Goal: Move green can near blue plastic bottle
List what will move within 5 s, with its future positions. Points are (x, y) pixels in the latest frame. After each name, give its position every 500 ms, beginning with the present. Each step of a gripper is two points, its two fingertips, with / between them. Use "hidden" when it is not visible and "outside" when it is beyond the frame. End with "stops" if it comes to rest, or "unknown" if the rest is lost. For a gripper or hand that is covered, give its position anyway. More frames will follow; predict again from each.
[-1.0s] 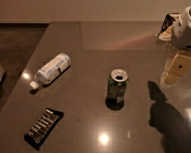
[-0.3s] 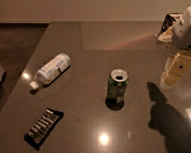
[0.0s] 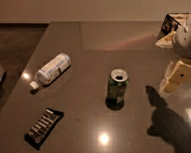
green can: (117, 86) (117, 86) (117, 86) (117, 86) (117, 86) (115, 87) (109, 78) (100, 67) (87, 59) (78, 58) (71, 60)
robot gripper: (156, 44)/(162, 94) (143, 52)/(146, 103) (129, 55)/(129, 102) (121, 60)/(120, 101) (114, 64)/(111, 100) (109, 70)/(107, 91) (102, 62)/(100, 81) (92, 53)/(90, 69) (78, 45)/(76, 60) (70, 46)/(68, 59) (63, 48)/(60, 61)

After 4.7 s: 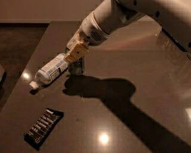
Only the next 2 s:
green can: (76, 58) (69, 61) (67, 63) (66, 64) (65, 65)
robot gripper: (67, 46)/(65, 60) (60, 49)/(58, 62) (57, 51)/(55, 64) (57, 53)/(54, 66) (56, 54)/(53, 68)

